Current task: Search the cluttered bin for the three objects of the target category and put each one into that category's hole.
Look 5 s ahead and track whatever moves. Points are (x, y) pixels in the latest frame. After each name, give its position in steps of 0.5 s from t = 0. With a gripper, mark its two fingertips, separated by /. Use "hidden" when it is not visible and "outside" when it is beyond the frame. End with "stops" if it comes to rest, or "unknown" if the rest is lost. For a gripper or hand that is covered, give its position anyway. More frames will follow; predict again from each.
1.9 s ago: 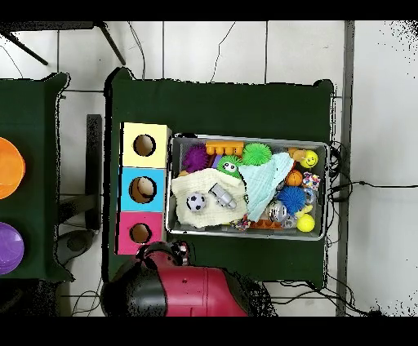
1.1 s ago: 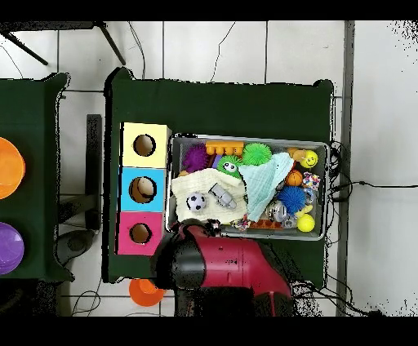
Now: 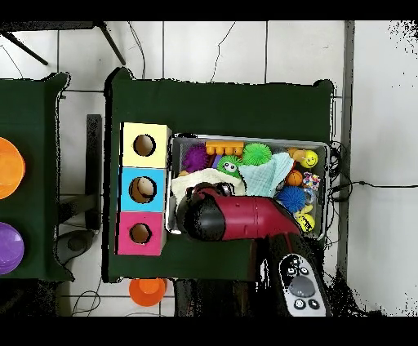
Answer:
cream cloth: (209, 198) (209, 198) (209, 198) (209, 198) (209, 198) (209, 199) (210, 199) (210, 199) (212, 201) (216, 202) (222, 204)
gripper: (206, 186)/(219, 184) (203, 176)/(216, 173) (203, 176)/(215, 172) (199, 181)/(210, 178) (198, 186)/(209, 182) (198, 187)/(209, 184) (201, 187)/(201, 187) (201, 185)/(201, 185) (202, 192)/(202, 192) (216, 204)/(216, 204) (235, 208)/(235, 208)

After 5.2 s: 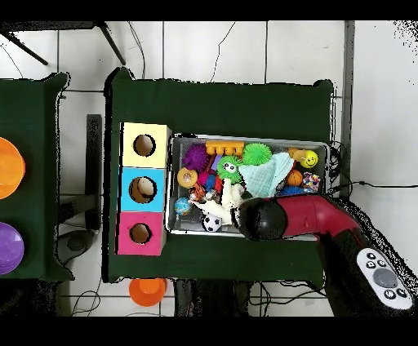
cream cloth: (225, 204) (235, 208) (233, 208) (231, 207) stops
small soccer ball: (211, 222) (202, 221) (205, 219) stops
gripper: (246, 210)/(246, 210) (261, 213)/(261, 213) (260, 208)/(260, 208) (256, 205)/(256, 205) (251, 205)/(256, 203) (246, 207)/(258, 201) (238, 203)/(250, 197) (226, 196)/(238, 190) (221, 188)/(233, 182) (205, 182)/(217, 176) (192, 185)/(203, 179)

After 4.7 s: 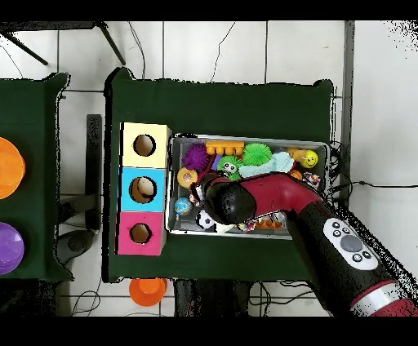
gripper: (199, 182)/(211, 176) (191, 188)/(202, 182) (188, 193)/(199, 186) (194, 194)/(204, 187) (194, 196)/(205, 190) (194, 195)/(204, 189) (200, 191)/(200, 191) (201, 191)/(201, 191) (203, 190)/(203, 190) (207, 194)/(207, 194) (205, 196)/(205, 196)

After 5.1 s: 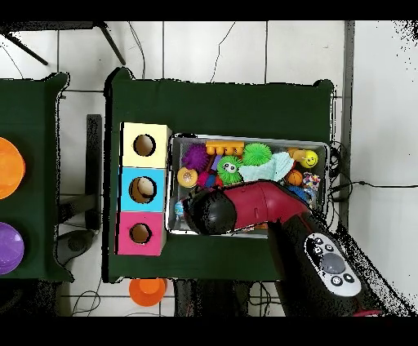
orange striped toy tiger: hidden (191, 198) hidden hidden hidden (136, 232) (139, 231) stops
gripper: (204, 196)/(204, 196) (195, 204)/(195, 204) (181, 218)/(181, 218) (153, 228)/(153, 228) (140, 239)/(140, 239) (141, 236)/(141, 236) (145, 234)/(145, 234) (148, 231)/(148, 231) (147, 230)/(147, 230) (147, 230)/(147, 230) (142, 233)/(149, 227)

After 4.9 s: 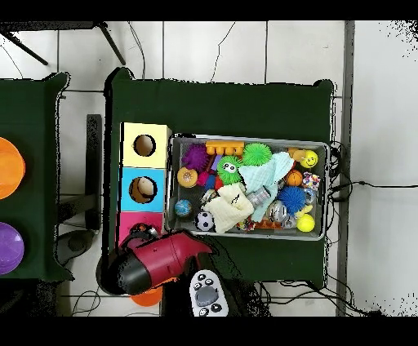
gripper: (146, 230)/(148, 229) (137, 233)/(148, 225) (137, 233)/(148, 226) (140, 229)/(150, 221) (145, 228)/(156, 221) (145, 227)/(155, 220) (146, 230)/(157, 223) (147, 237)/(158, 230) (149, 237)/(155, 234) (148, 235)/(148, 235) (143, 232)/(143, 232)

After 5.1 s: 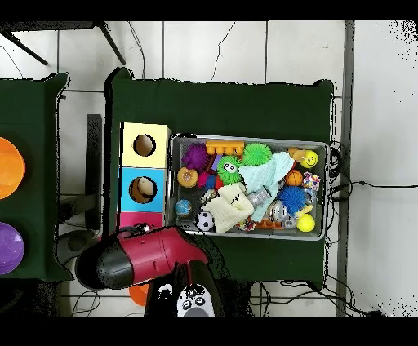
gripper: (142, 229)/(142, 229) (143, 229)/(143, 229) (143, 233)/(143, 233) (142, 231)/(142, 231) (141, 228)/(141, 228) (145, 229)/(145, 229) (147, 229)/(147, 229) (147, 230)/(147, 230) (148, 236)/(148, 236) (160, 229)/(160, 229) (211, 216)/(211, 216)

